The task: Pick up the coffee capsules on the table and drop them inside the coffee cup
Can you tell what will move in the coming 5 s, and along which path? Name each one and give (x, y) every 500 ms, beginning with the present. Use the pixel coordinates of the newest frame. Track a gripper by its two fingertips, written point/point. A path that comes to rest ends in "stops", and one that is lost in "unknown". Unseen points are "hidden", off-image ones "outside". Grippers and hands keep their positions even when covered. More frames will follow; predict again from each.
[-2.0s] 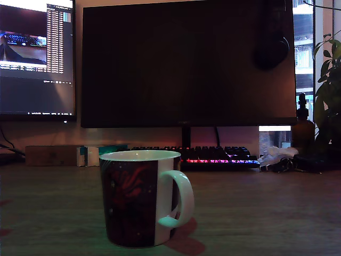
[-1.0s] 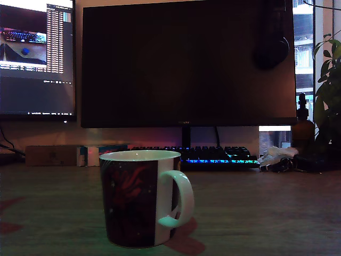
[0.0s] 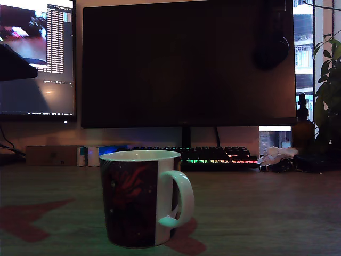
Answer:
black robot gripper: (37, 73)/(31, 70) (33, 99)/(22, 98) (29, 116)/(11, 114) (35, 129)/(11, 125) (40, 142)/(11, 136) (54, 145)/(25, 139) (72, 159)/(44, 151) (103, 177)/(75, 167) (128, 180)/(99, 170) (138, 176)/(109, 167) (142, 176)/(116, 169)

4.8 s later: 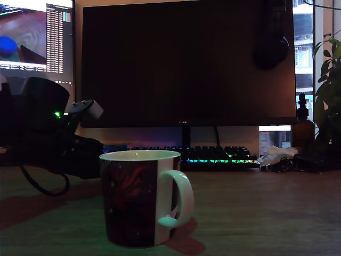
blue coffee capsule: hidden hidden hidden hidden (117, 150) (109, 126) (102, 103) (113, 73) (130, 62) (134, 78) (140, 112)
black robot gripper: (142, 174)/(114, 166) (143, 180)/(118, 173) (138, 180)/(122, 174) (133, 174)/(123, 169) (126, 157)/(117, 154) (117, 133)/(109, 130) (110, 110)/(103, 107) (123, 84)/(114, 82) (143, 75)/(133, 74) (147, 92)/(137, 89) (155, 127)/(144, 123)

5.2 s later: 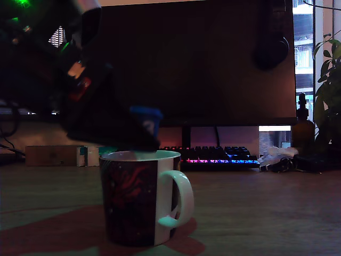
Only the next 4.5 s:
blue coffee capsule: (145, 130) (151, 115) (151, 115) hidden hidden hidden hidden hidden hidden hidden
black robot gripper: (159, 145)/(149, 140) (166, 130)/(156, 126) (166, 130)/(156, 126) (170, 131)/(151, 133) (164, 122)/(144, 125) (129, 85)/(108, 90) (84, 87)/(67, 89) (41, 98)/(30, 97) (11, 90)/(1, 90) outside

